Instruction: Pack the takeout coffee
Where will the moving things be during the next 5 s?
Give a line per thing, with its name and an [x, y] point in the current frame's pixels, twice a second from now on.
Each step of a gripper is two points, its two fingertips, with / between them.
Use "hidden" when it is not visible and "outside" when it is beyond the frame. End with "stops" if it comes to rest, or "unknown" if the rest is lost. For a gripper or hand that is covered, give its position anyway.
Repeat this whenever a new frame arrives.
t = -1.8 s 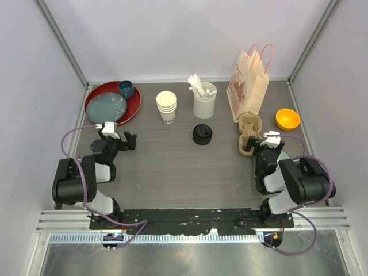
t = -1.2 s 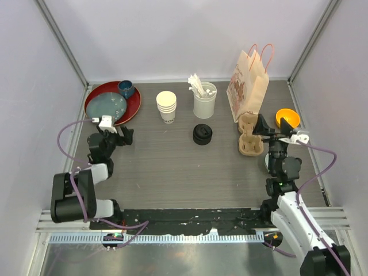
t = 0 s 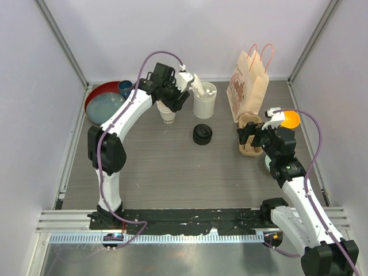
white paper cup: [167, 104] [167, 104] [167, 104] [166, 107] [166, 114] [166, 118] [167, 118] [165, 117] [164, 115] [162, 103] [131, 116]
white paper cup: [167, 107] [167, 107] [167, 107] [167, 110] [166, 117] [167, 121] [167, 121] [165, 120] [165, 119] stops
stack of white paper cups: [167, 110] [167, 110] [167, 110] [168, 114] [167, 120] [167, 124] [167, 124] [166, 124] [165, 123] stops
robot's left gripper: [173, 100]/[181, 109] [172, 101]/[177, 106] [173, 103]/[175, 105] [174, 104]/[174, 105] [169, 109]/[169, 109] [170, 120]/[170, 120] [170, 119]/[171, 119] [170, 119]/[170, 119] [170, 116]/[170, 116] [168, 102]/[168, 102] [140, 107]/[140, 107]
robot's right gripper: [239, 129]/[257, 128] [240, 128]/[259, 127] [241, 128]/[259, 127] [241, 128]/[259, 127] [224, 119]/[239, 119] [186, 117]/[196, 120] [176, 118]/[181, 121] [173, 117]/[178, 120] [173, 118]/[177, 121] [174, 116]/[179, 119] [179, 108]/[187, 111]

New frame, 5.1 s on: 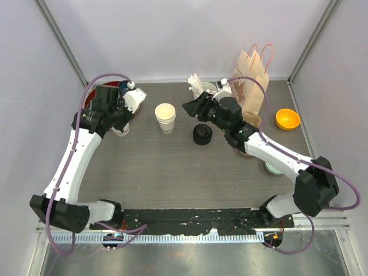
white paper cup: [118, 123] [127, 137] [131, 142] stops
white paper cup: [166, 116] [166, 116] [166, 116] [166, 116] [166, 116] [166, 116] [167, 116] [167, 116] [166, 117] [165, 113] [164, 105]
robot's left gripper: [125, 121]/[125, 121] [130, 137]/[130, 137] [137, 140]/[137, 140] [136, 132]/[144, 141] [168, 113]/[173, 121] [171, 113]/[174, 118] [173, 117]/[173, 117] [172, 119]/[172, 120] [171, 120]/[171, 121] [171, 120]/[171, 120] [170, 110]/[170, 110]
robot's right gripper: [183, 106]/[191, 107] [191, 114]/[199, 115] [192, 114]/[200, 115] [192, 116]/[201, 117] [189, 120]/[199, 121] [192, 119]/[201, 121] [193, 120]/[202, 121] [184, 120]/[192, 123] [175, 117]/[182, 120] stops

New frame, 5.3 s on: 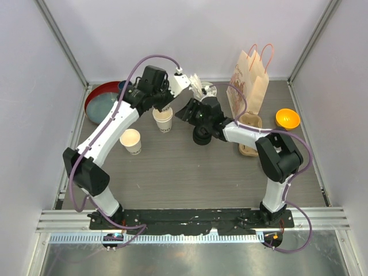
white paper cup: [163, 99] [165, 127] [174, 152] [179, 153] stops
robot's left gripper: [166, 101]/[166, 101] [168, 133]/[168, 133] [180, 159]/[180, 159] [181, 153]/[182, 166] [156, 119]/[166, 133] [122, 124]/[136, 130] [120, 127]/[134, 133] [120, 127]/[134, 133] [120, 127]/[134, 134] [121, 130]/[134, 136] [127, 133]/[138, 139]
robot's right gripper: [176, 115]/[183, 118] [202, 103]/[212, 105] [225, 120]/[236, 122] [224, 124]/[238, 123] [213, 138]/[219, 126] [212, 135]/[211, 126] [208, 141]/[206, 133] [208, 139]/[206, 134] [207, 137]/[207, 136] [207, 132]/[207, 132] [192, 132]/[192, 131]

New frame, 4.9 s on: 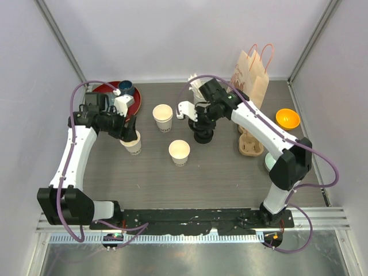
black cup lid: [202, 124] [180, 143] [179, 148] [178, 150] [179, 150] stops
robot's left gripper: [125, 132]/[137, 137] [128, 139]/[139, 144] [128, 139]/[139, 144] [128, 139]/[139, 144] [128, 139]/[139, 144] [128, 139]/[139, 144] [127, 139]/[139, 144] [127, 139]/[139, 144] [128, 139]/[139, 144] [146, 144]/[154, 150] [165, 140]/[172, 144]
robot's right gripper: [199, 129]/[199, 129] [177, 145]/[177, 145] [174, 150]/[174, 150] [172, 153]/[173, 153] [173, 152]/[173, 152] [175, 152]/[175, 152] [175, 152]/[175, 152] [175, 153]/[176, 152] [172, 154]/[176, 150] [189, 134]/[194, 132] [189, 138]/[195, 136]

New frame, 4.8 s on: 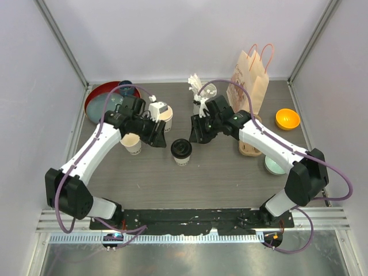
white paper cup: [181, 153] [181, 153] [181, 153] [181, 153] [181, 153] [181, 153] [181, 153] [179, 153] [179, 151] [179, 144] [175, 138]
black cup lid: [181, 148] [181, 148] [181, 148] [181, 148] [181, 148] [181, 148] [181, 148] [179, 148] [179, 148] [179, 140] [174, 133]
robot's left gripper: [160, 141]/[166, 145] [170, 141]/[176, 144] [172, 140]/[177, 143] [173, 145]/[176, 146] [173, 145]/[176, 146] [174, 146]/[176, 147] [174, 146]/[176, 147] [172, 145]/[176, 147] [172, 145]/[176, 146] [171, 140]/[177, 143] [169, 137]/[175, 139]
robot's right gripper: [191, 140]/[197, 138] [187, 140]/[191, 139] [185, 144]/[189, 143] [186, 146]/[188, 145] [186, 146]/[188, 145] [186, 146]/[188, 145] [186, 146]/[188, 145] [185, 146]/[187, 145] [182, 148]/[187, 146] [180, 143]/[187, 139] [179, 140]/[186, 137]

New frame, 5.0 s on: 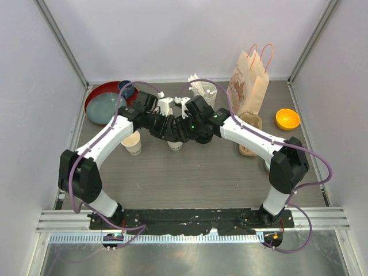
robot's left gripper: [169, 137]/[175, 139] [159, 129]/[167, 133] [124, 123]/[135, 126] [112, 126]/[124, 128] [114, 129]/[125, 131] [115, 129]/[126, 131] [116, 129]/[127, 131] stops
robot's right gripper: [179, 140]/[186, 136] [197, 126]/[204, 124] [205, 134]/[211, 126] [209, 139]/[207, 130] [209, 139]/[206, 133] [207, 138]/[206, 134] [205, 138]/[203, 132] [203, 134]/[201, 127] [203, 135]/[202, 131] [202, 134]/[202, 134] [203, 132]/[203, 132]

